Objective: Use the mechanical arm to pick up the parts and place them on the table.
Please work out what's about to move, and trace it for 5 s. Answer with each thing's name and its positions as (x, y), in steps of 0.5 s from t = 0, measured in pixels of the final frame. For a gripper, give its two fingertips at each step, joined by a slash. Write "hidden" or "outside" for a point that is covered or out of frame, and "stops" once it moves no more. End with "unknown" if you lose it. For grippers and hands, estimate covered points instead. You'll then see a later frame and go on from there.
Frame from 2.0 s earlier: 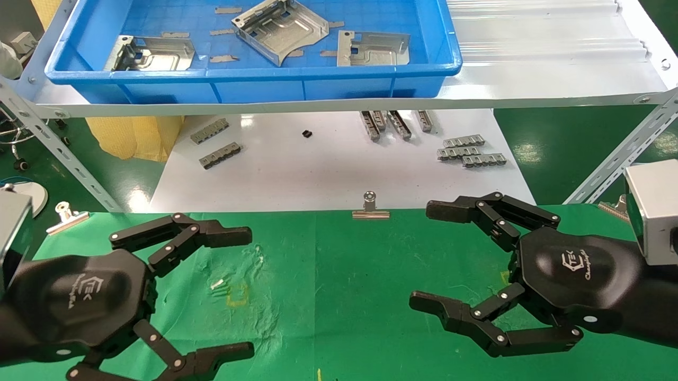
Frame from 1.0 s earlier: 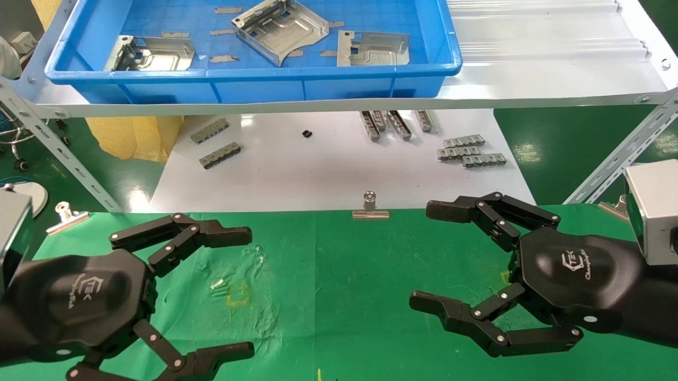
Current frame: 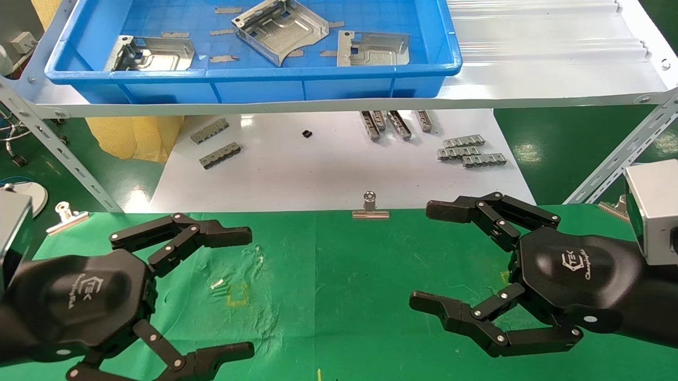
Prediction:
robot's left gripper: (249, 338)/(248, 245) (249, 338)/(248, 245) (249, 338)/(248, 245) (249, 338)/(248, 245) (249, 338)/(248, 245) (249, 338)/(248, 245) (262, 213)/(250, 140) (277, 2)/outside (286, 17)/outside (277, 18)/outside (268, 10)/outside
robot's right gripper: (449, 289)/(455, 219) (449, 289)/(455, 219) (446, 284)/(452, 221) (438, 270)/(443, 229) (435, 254)/(437, 241) (435, 249)/(436, 246) (435, 249)/(436, 246) (435, 249)/(436, 246) (435, 251)/(436, 245) (436, 261)/(439, 236) (442, 279)/(448, 224)

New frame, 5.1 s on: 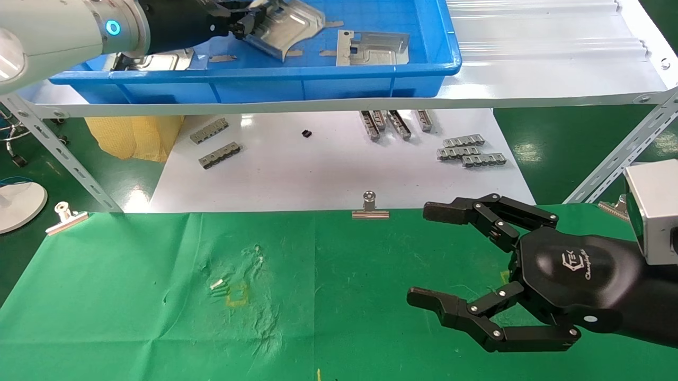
stamped silver metal plate: (280, 24) (274, 0) (300, 31) (261, 189) (229, 284) (236, 286) (238, 293) stops
robot's left gripper: (266, 3)/outside outside (283, 1)/outside (256, 167)/(255, 158) (239, 250)/(239, 243) (242, 260)/(243, 251) (243, 266)/(241, 244) (240, 271)/(234, 233) (246, 265)/(237, 218) (250, 261)/(239, 208) (250, 276)/(241, 212)

